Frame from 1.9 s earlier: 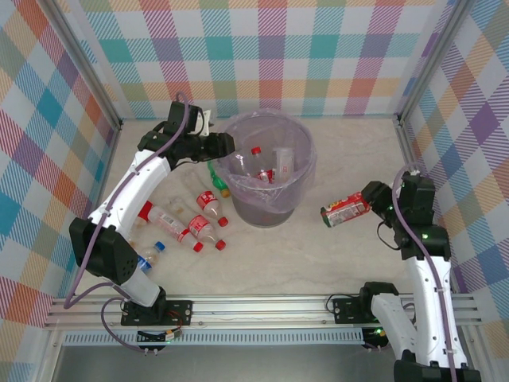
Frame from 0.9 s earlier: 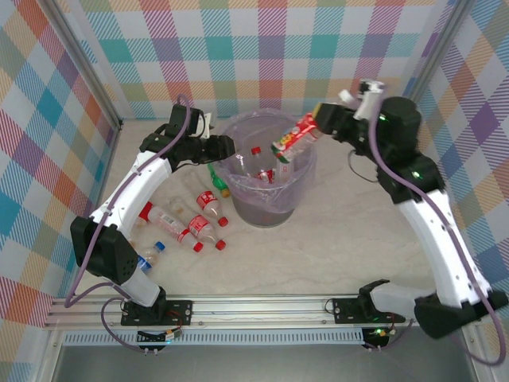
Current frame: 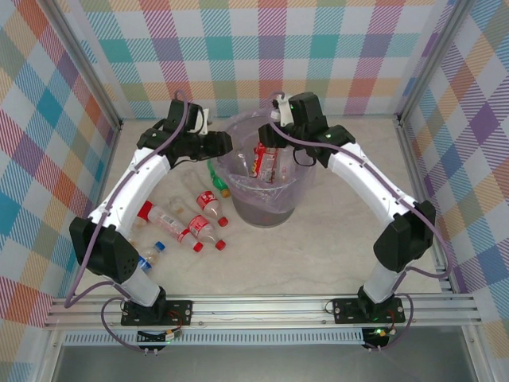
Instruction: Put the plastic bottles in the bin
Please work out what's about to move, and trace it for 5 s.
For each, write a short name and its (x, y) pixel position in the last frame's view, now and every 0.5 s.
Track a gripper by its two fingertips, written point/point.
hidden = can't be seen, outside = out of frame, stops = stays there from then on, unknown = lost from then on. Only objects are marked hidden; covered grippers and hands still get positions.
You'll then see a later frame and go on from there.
large bottle with orange cap: (138, 215) (138, 215) (138, 215) (138, 215) (138, 215) (138, 215) (138, 215) (138, 215) (139, 213) (138, 205) (140, 165)
robot's left gripper: (217, 149)/(229, 146) (218, 149)/(230, 146) (217, 146)/(229, 142) (210, 140)/(234, 134) (166, 128)/(193, 115) (123, 184)/(145, 167) (125, 197)/(149, 187) (132, 199)/(155, 192) (138, 201)/(156, 196) (131, 191)/(148, 187) (128, 144)/(146, 136)
robot's right gripper: (262, 133)/(276, 129) (261, 131)/(277, 127) (255, 140)/(280, 132) (285, 140)/(313, 128) (324, 142)/(346, 152) (317, 138)/(333, 150) (310, 147)/(324, 160) (301, 151)/(314, 162) stops

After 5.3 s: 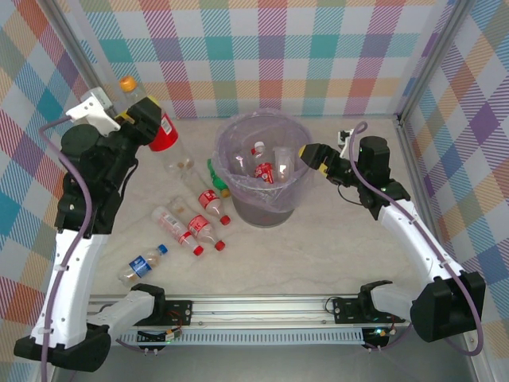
large bottle with orange cap: (160, 131) (252, 127) (265, 139) (275, 147) (274, 155) (285, 158) stops
robot's left gripper: (139, 107)/(154, 98) (247, 103)/(261, 100) (257, 117)/(270, 112) (267, 129)/(279, 123) (267, 140)/(279, 135) (264, 131)/(287, 125) (186, 141)/(211, 129) (149, 236)/(167, 211) (157, 267)/(159, 240) (159, 265)/(158, 239) (148, 250)/(154, 222)

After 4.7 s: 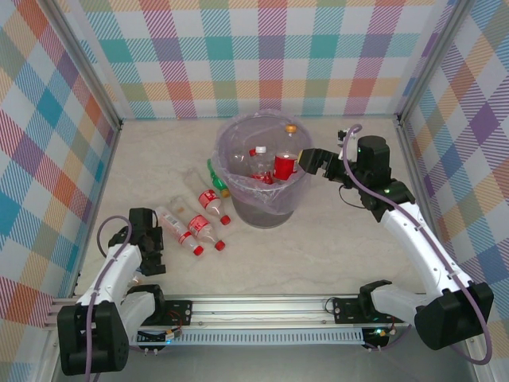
small bottle with blue label: (142, 264) (131, 256) (133, 256) (134, 255) (134, 255) (134, 255) (134, 255) (134, 255) (136, 256) (138, 257) (140, 259)
robot's left gripper: (159, 266)/(157, 239) (137, 229)/(152, 203) (112, 224)/(143, 214) (127, 227)/(156, 226) (131, 236)/(155, 233) (135, 236)/(151, 234) (130, 233)/(149, 232) (122, 231)/(149, 235) (125, 241)/(149, 245) (132, 244)/(149, 246) (135, 236)/(145, 238)
robot's right gripper: (300, 156)/(320, 161) (298, 154)/(319, 159) (298, 151)/(317, 156) (298, 148)/(318, 153) (302, 146)/(322, 151) (302, 146)/(323, 151) (302, 146)/(323, 150) (294, 108)/(313, 115) (289, 95)/(307, 104) (292, 99)/(310, 109) (292, 99)/(310, 109)

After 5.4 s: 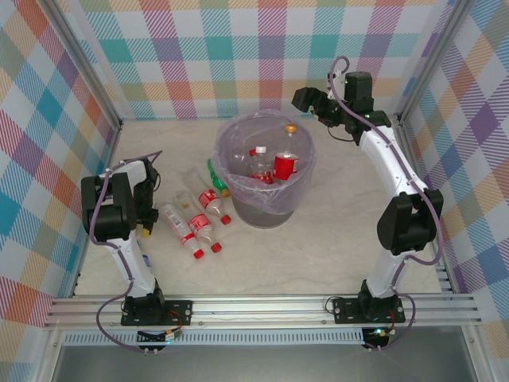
small bottle with blue label: (142, 261) (145, 259) (142, 259) (142, 259) (140, 258) (136, 250) (129, 241) (121, 232) (120, 228) (122, 227) (125, 225)
robot's left gripper: (136, 235)/(143, 236) (133, 217)/(145, 217) (149, 217)/(170, 204) (137, 250)/(159, 227) (137, 272)/(147, 243) (139, 256)/(150, 230) (130, 235)/(144, 211) (88, 217)/(114, 199) (101, 235)/(131, 229) (110, 231)/(134, 226) (115, 227)/(134, 225)
robot's right gripper: (293, 100)/(310, 110) (293, 99)/(311, 109) (293, 97)/(312, 107) (292, 99)/(311, 109) (292, 100)/(311, 109) (291, 101)/(310, 110) (292, 104)/(311, 114) (292, 103)/(311, 112) (292, 103)/(310, 112) (297, 112)/(316, 123) (310, 137)/(326, 146)

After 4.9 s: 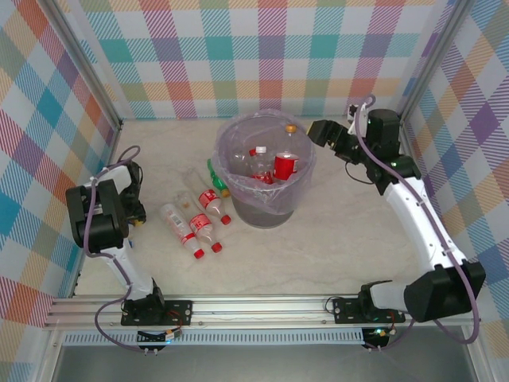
small bottle with blue label: (124, 225) (128, 222) (131, 220) (135, 217) (138, 215) (169, 198) (219, 172) (270, 146) (275, 172) (271, 177) (271, 177)
robot's left gripper: (114, 228)/(134, 225) (118, 225)/(136, 222) (124, 198)/(144, 193) (120, 215)/(148, 207) (134, 222)/(151, 218) (139, 198)/(154, 194) (189, 141)/(203, 135) (265, 133)/(279, 132) (270, 142)/(300, 147) (209, 138)/(239, 134) (154, 220)/(173, 201)
robot's right gripper: (309, 130)/(327, 140) (316, 151)/(329, 158) (315, 151)/(327, 157) (315, 147)/(327, 154) (317, 147)/(330, 152) (313, 152)/(324, 157) (305, 152)/(312, 157) (302, 152)/(308, 156) stops

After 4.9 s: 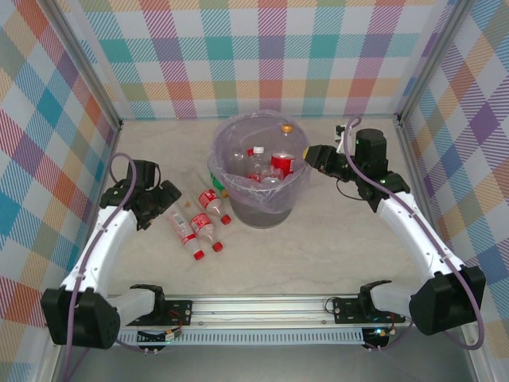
red-capped bottle with white and red label: (183, 230) (183, 230) (183, 235) (185, 233) (185, 233) (186, 231) (169, 207) (194, 151) (171, 119) (247, 129) (274, 138)
robot's left gripper: (152, 216)/(173, 196) (165, 236)/(180, 218) (170, 235)/(182, 218) (166, 228)/(177, 213) (171, 232)/(183, 215) (173, 231)/(182, 218) (154, 204)/(162, 192) (180, 147)/(189, 137) (162, 117)/(172, 108) (253, 117)/(264, 117) (273, 122)/(282, 124)
robot's right gripper: (303, 154)/(308, 156) (305, 154)/(310, 156) (305, 155)/(310, 157) (306, 155)/(311, 157) (306, 154)/(312, 156) (307, 153)/(312, 156) (306, 153)/(311, 155) (305, 149)/(309, 151) (309, 150)/(313, 152) (310, 151)/(325, 155) (309, 153)/(322, 156)

